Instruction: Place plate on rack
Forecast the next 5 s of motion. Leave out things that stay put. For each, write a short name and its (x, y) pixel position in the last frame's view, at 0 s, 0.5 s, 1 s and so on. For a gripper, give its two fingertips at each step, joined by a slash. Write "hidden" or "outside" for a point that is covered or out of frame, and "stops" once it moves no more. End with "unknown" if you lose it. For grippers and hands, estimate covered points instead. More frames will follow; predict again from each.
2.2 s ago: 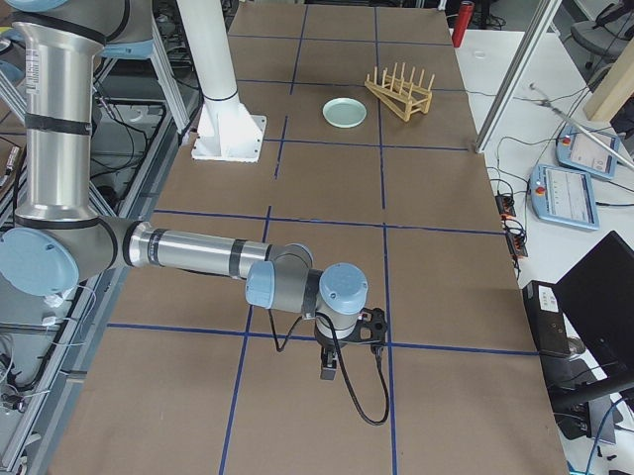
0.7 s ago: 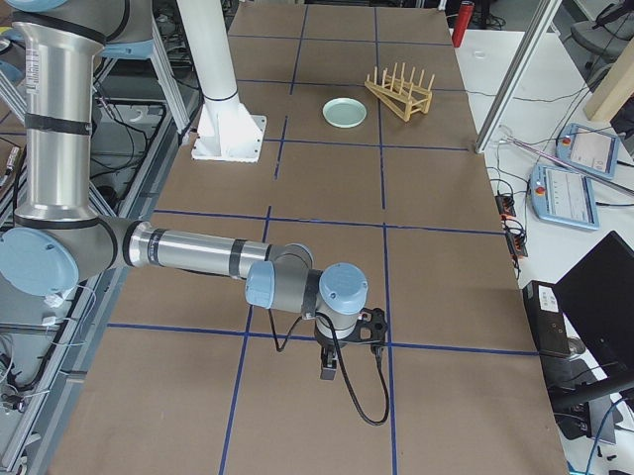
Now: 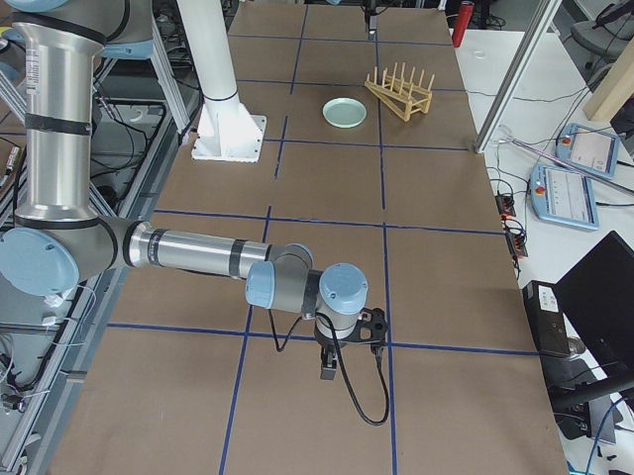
pale green plate: (344, 113) (344, 113) (344, 113) (344, 113) (344, 113) (344, 113) (355, 101) (368, 84) (388, 66) (413, 47) (422, 44)
right gripper: (371, 38)/(369, 34) (366, 70)/(364, 66) (361, 102)/(359, 97) (356, 128)/(354, 122) (354, 131)/(352, 125) (352, 129)/(351, 126) (362, 109)/(361, 106) (376, 84)/(375, 81) (395, 58)/(394, 55) (417, 31)/(418, 28) (425, 26)/(427, 23)

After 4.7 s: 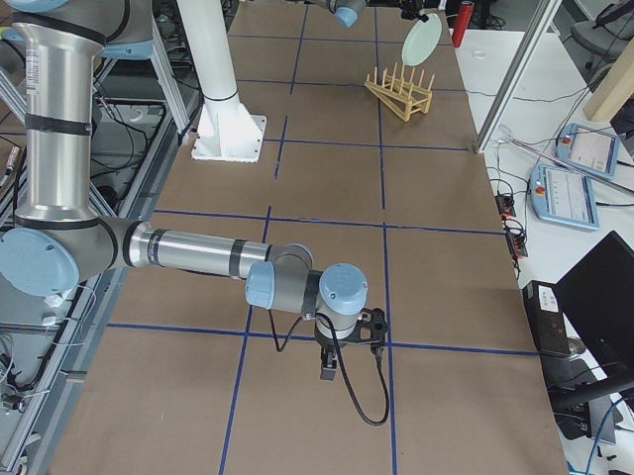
pale green plate: (422, 40) (422, 47) (421, 55) (421, 62) (420, 70) (419, 73) stops
right gripper: (425, 21)/(427, 18) (425, 30)/(427, 27) (425, 38)/(428, 35) (425, 47)/(428, 44) (425, 56)/(428, 52) (423, 57)/(429, 52) (422, 58)/(430, 51) outside outside outside outside

